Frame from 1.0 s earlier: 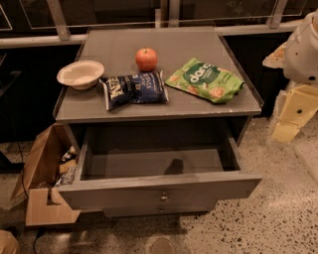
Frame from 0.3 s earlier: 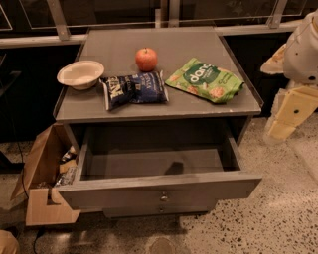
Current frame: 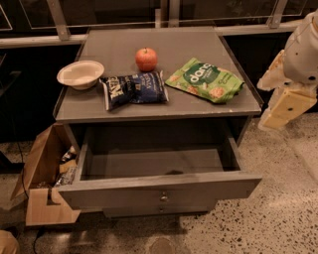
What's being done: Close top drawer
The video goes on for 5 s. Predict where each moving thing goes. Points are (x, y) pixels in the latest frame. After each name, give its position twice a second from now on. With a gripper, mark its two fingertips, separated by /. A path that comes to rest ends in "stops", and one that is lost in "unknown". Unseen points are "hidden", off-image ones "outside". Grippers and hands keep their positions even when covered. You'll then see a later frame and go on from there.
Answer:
robot gripper: (258, 86)/(262, 128) (260, 102)/(262, 109) (265, 105)/(267, 111) (276, 134)/(278, 140) (275, 151)/(277, 157) (267, 162)/(269, 167) (250, 171)/(252, 177) (234, 181)/(235, 186) (228, 184)/(230, 189) (224, 188)/(225, 193) (218, 184)/(219, 189)

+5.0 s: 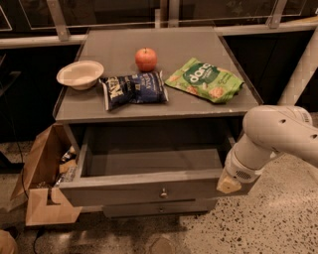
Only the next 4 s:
gray wooden top drawer: (159, 164) (159, 161) (159, 158) (158, 155) (158, 151) (158, 149) (158, 148) (157, 146) (157, 141)
robot gripper: (218, 184)/(219, 189) (216, 182)/(217, 186) (214, 179)/(215, 184) (211, 175)/(212, 180) (207, 168)/(208, 172) (201, 158)/(202, 163) (201, 158)/(203, 163) (204, 155)/(202, 168) (211, 144)/(200, 185)

